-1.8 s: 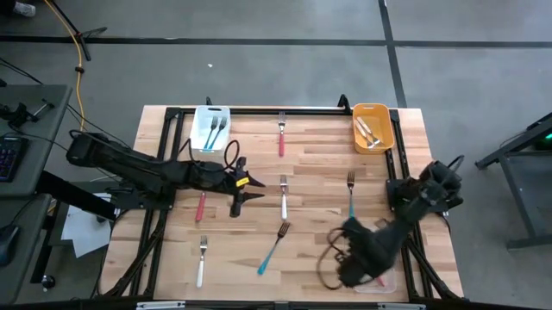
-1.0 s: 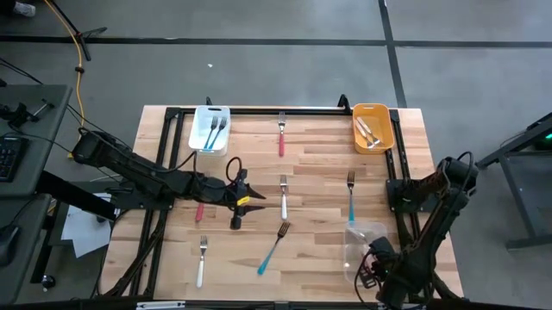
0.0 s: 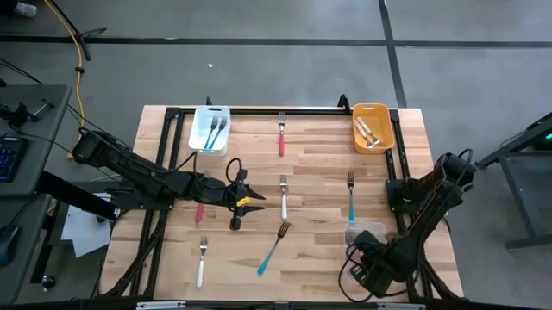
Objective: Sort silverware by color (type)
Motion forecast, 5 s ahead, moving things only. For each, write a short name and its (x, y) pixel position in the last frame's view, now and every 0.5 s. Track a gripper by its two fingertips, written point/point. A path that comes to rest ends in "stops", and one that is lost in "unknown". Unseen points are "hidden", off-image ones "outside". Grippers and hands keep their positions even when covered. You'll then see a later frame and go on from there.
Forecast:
robot's left gripper: (266, 200)/(265, 208) (272, 207)/(271, 214) (275, 210)/(275, 210) (262, 202)/(262, 202) (259, 177)/(259, 177) (259, 176)/(259, 176) (259, 180)/(259, 180) stops
robot's right gripper: (367, 259)/(368, 257) (333, 233)/(333, 233) (293, 204)/(293, 204) (290, 192)/(290, 192) (281, 164)/(281, 164) (284, 162)/(284, 162) (284, 203)/(284, 200) (317, 192)/(321, 186) (350, 190)/(356, 187) stops

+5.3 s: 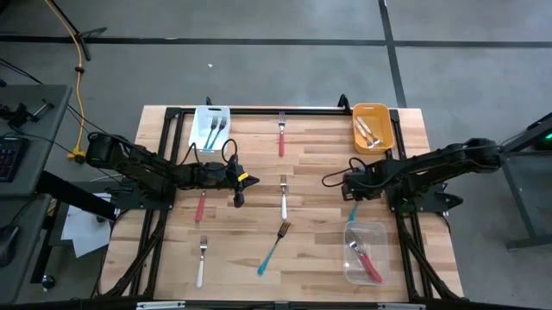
teal-handled fork: (359, 198) (353, 192) (327, 178) (305, 166) (288, 164) (281, 163) (276, 155) (237, 127) (217, 123) (215, 128) (215, 128)
robot's left gripper: (259, 181)/(259, 181) (259, 181)/(259, 181) (260, 179)/(260, 179) (270, 176)/(271, 182) (286, 165)/(288, 175) (287, 165)/(288, 171) (281, 158)/(281, 158) (229, 134)/(229, 134) (213, 132)/(213, 132) (211, 136)/(212, 137) (211, 126)/(214, 129)
robot's right gripper: (358, 197)/(364, 197) (355, 192)/(356, 192) (320, 173)/(320, 173) (304, 162)/(304, 161) (284, 162)/(285, 162) (276, 161)/(276, 160) (280, 153)/(283, 147) (289, 141)/(291, 138) (289, 141)/(289, 141) stops

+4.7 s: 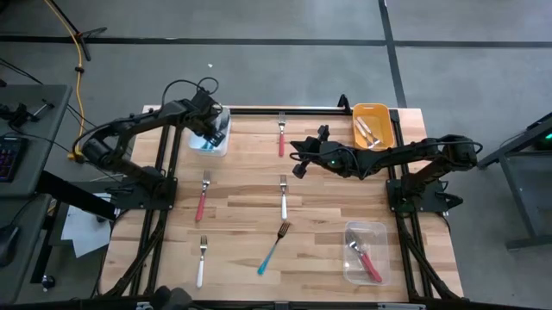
pink-handled fork: (281, 134) (281, 134) (281, 134) (281, 134) (281, 134) (281, 134) (281, 134) (281, 134) (284, 134) (289, 136) (299, 137)
robot's left gripper: (210, 133)/(213, 135) (218, 121)/(220, 123) (222, 131)/(222, 131) (219, 130)/(219, 130) (220, 123)/(220, 123) (230, 129)/(230, 129) (232, 134)/(232, 134) stops
robot's right gripper: (290, 143)/(290, 143) (291, 144)/(291, 144) (291, 143)/(291, 143) (292, 144)/(292, 143) (293, 145)/(293, 145) (291, 145)/(295, 141) (287, 131)/(294, 128) (279, 131)/(286, 129) (282, 137)/(289, 134) (289, 139)/(291, 137) (297, 139)/(299, 138)

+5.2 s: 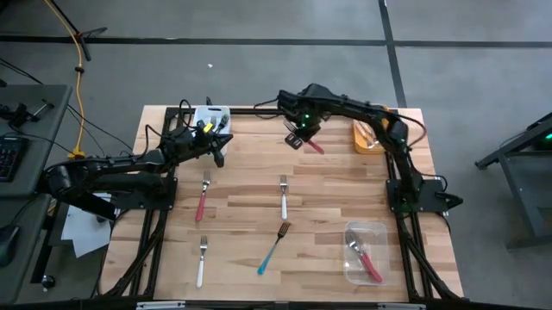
pink-handled fork: (304, 138) (329, 167) (358, 232) (365, 261) (364, 265) (365, 262) (366, 258) stops
robot's right gripper: (306, 141)/(307, 140) (328, 165)/(330, 164) (361, 225)/(363, 224) (366, 249)/(368, 249) (363, 258)/(365, 257) (370, 256)/(377, 253) (334, 219)/(337, 216) (289, 191)/(291, 188) (283, 196)/(288, 192) (283, 193)/(288, 189) (289, 186)/(295, 181)

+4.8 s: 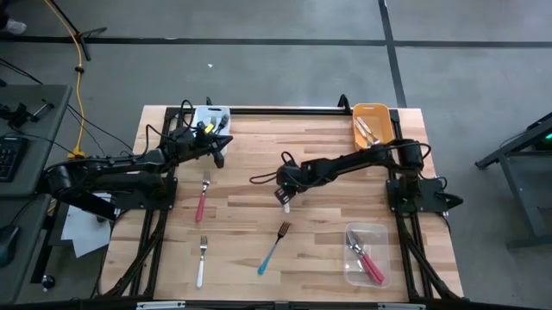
white-handled fork: (285, 191) (289, 189) (293, 187) (296, 185) (297, 185) (297, 185) (297, 182) (299, 178) (301, 175) (302, 175) (316, 161)
robot's right gripper: (287, 189)/(293, 185) (288, 186)/(294, 181) (291, 184)/(294, 181) (294, 178)/(294, 178) (293, 182)/(297, 179) (292, 184)/(296, 180) (293, 184)/(294, 183) (294, 175)/(294, 175) (298, 170)/(300, 167) (298, 172)/(301, 169) (304, 165)/(304, 165)

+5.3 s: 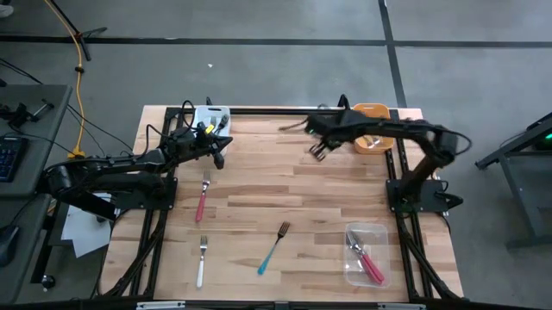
white-handled fork: (332, 143) (366, 127) stops
robot's left gripper: (232, 138)/(232, 139) (232, 138)/(232, 138) (232, 138)/(232, 138) (232, 138)/(232, 138) (237, 148)/(237, 148) (239, 168)/(239, 168) (221, 185)/(222, 186) (201, 187)/(205, 191) stops
robot's right gripper: (328, 143)/(328, 143) (365, 124)/(365, 124) (367, 125)/(367, 125) (365, 125)/(370, 123) (345, 115)/(346, 114) (310, 134)/(310, 134) (303, 155)/(303, 155) stops

